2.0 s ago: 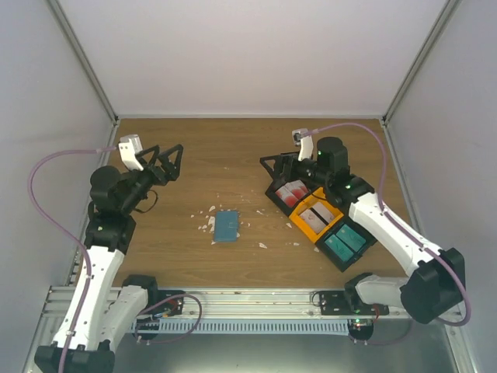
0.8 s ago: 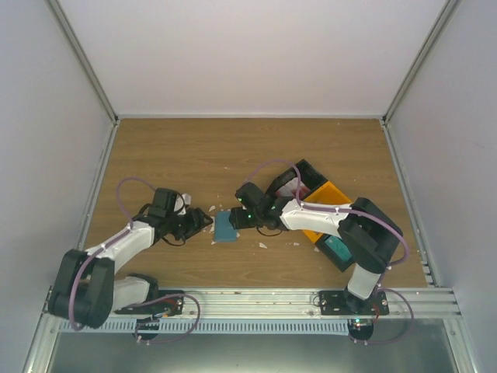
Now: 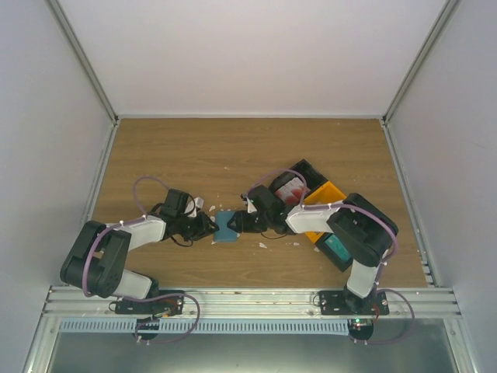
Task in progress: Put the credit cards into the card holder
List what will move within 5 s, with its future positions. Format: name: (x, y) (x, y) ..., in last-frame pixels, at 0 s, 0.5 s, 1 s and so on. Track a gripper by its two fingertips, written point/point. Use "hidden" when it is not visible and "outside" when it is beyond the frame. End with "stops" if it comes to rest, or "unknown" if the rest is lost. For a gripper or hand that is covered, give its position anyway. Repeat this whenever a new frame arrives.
blue card holder: (226, 226) (224, 223) (221, 186) (219, 176) (218, 177) (213, 174) (208, 165) (209, 155) (214, 159) (222, 173) (220, 188)
robot's left gripper: (213, 231)/(218, 228) (214, 230)/(219, 228) (198, 189)/(214, 182) (201, 182)/(213, 169) (205, 180)/(210, 171) (208, 177)/(209, 175) (201, 163)/(202, 162) (202, 155)/(203, 154) (204, 159)/(205, 159) (209, 168)/(212, 174) (218, 182)/(218, 183)
robot's right gripper: (228, 225)/(237, 225) (227, 221)/(228, 221) (225, 185)/(227, 183) (221, 180)/(223, 176) (220, 179)/(220, 176) (216, 186)/(221, 173) (227, 152)/(249, 136) (220, 156)/(222, 159) (227, 155)/(227, 155) (236, 176)/(236, 175) (232, 184)/(232, 183)

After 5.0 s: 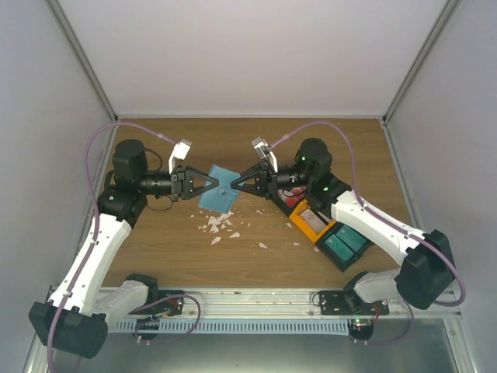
blue card holder: (220, 189) (222, 190) (221, 190) (221, 190) (222, 193) (227, 205) (233, 218) (233, 223) (231, 224) (237, 223) (241, 222)
robot's left gripper: (218, 182)/(218, 183) (219, 184)/(220, 184) (218, 184)/(219, 184) (216, 182)/(217, 182) (218, 187)/(219, 186) (219, 196)/(222, 195) (216, 222)/(225, 216) (210, 216)/(222, 210) (220, 219)/(226, 215) (225, 228)/(232, 224) (231, 228)/(239, 224)
robot's right gripper: (232, 184)/(232, 183) (232, 180)/(244, 174) (221, 191)/(236, 185) (243, 189)/(253, 188) (241, 194)/(249, 193) (242, 199)/(243, 199) (247, 210)/(247, 210) (237, 213)/(237, 213) (244, 212)/(245, 212) (254, 212)/(254, 211) (265, 217)/(270, 216)

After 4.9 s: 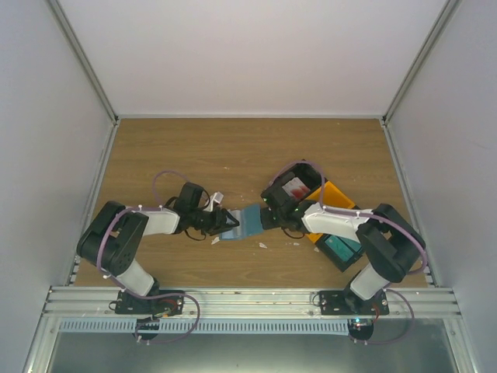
blue card holder: (241, 222) (241, 221) (244, 220) (244, 219) (247, 218) (248, 218) (249, 217) (251, 216) (250, 216) (248, 215) (238, 217)
robot's left gripper: (231, 228)/(239, 224) (237, 225)/(245, 221) (240, 223)/(248, 219) (242, 221)/(250, 218) (242, 221)/(250, 218) (241, 222)/(252, 217) (244, 220)/(254, 216) (255, 217)/(262, 214) (257, 218)/(263, 216) (251, 216)/(258, 215) (234, 212)/(241, 211)
robot's right gripper: (265, 216)/(269, 216) (260, 205)/(274, 204) (251, 201)/(258, 199) (248, 212)/(250, 211) (253, 217)/(259, 215) (252, 223)/(265, 220) (251, 221)/(263, 220) (251, 224)/(263, 223) (254, 223)/(264, 223) (261, 220)/(262, 220) (248, 222)/(248, 222)

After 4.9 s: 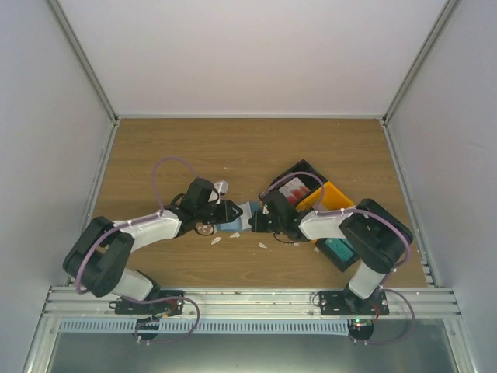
robot's right gripper: (250, 222)/(250, 222) (242, 222)/(245, 222) (254, 194)/(266, 193) (279, 184)/(286, 182) (283, 196)/(294, 191) (280, 197)/(291, 192) (279, 197)/(289, 192) (277, 199)/(286, 194) (275, 203)/(282, 199) stops

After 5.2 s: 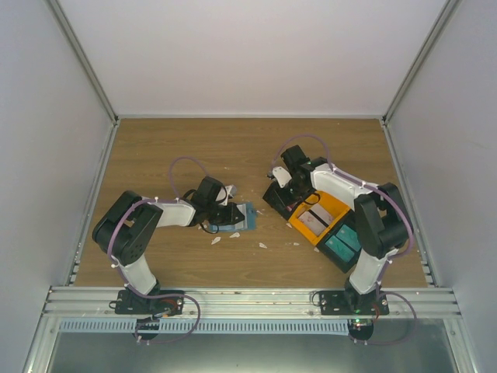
red and white credit card: (284, 200) (284, 200) (284, 200) (284, 200) (284, 200) (283, 200) (282, 200) (279, 200) (273, 191) (258, 195) (239, 209)
robot's left gripper: (241, 218)/(244, 218) (241, 218)/(244, 218) (241, 218)/(244, 218) (242, 218)/(244, 218) (242, 218)/(244, 218) (242, 218)/(244, 218) (242, 218)/(244, 218) (242, 218)/(244, 218) (241, 218)/(245, 217) (227, 205)/(236, 204) (223, 215)/(235, 214)
robot's right gripper: (272, 206)/(282, 201) (273, 204)/(280, 199) (274, 204)/(283, 199) (271, 208)/(279, 203) (271, 206)/(277, 202) (272, 204)/(276, 202) (272, 203)/(276, 201) (275, 199)/(276, 199) (280, 186)/(280, 186) (254, 192)/(254, 192) (237, 204)/(237, 204)

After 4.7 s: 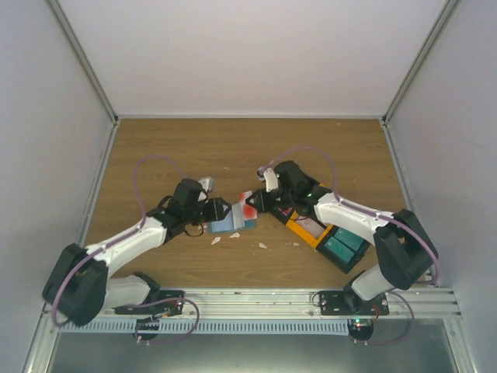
red and white credit card: (248, 205) (236, 211) (238, 214) (238, 211) (235, 208) (235, 213) (233, 214) (230, 215) (226, 216) stops
robot's left gripper: (219, 208)/(231, 206) (228, 213)/(236, 213) (234, 214)/(235, 214) (234, 212)/(235, 212) (217, 213)/(226, 210) (211, 220)/(218, 218) (210, 223)/(216, 222) stops
robot's right gripper: (247, 201)/(247, 201) (235, 206)/(235, 206) (238, 210)/(239, 209) (244, 212)/(244, 212) (239, 208)/(239, 208) (239, 213)/(239, 213) (237, 215)/(237, 215) (234, 215)/(234, 215) (230, 216)/(230, 216) (227, 218)/(227, 218) (227, 217)/(233, 218)

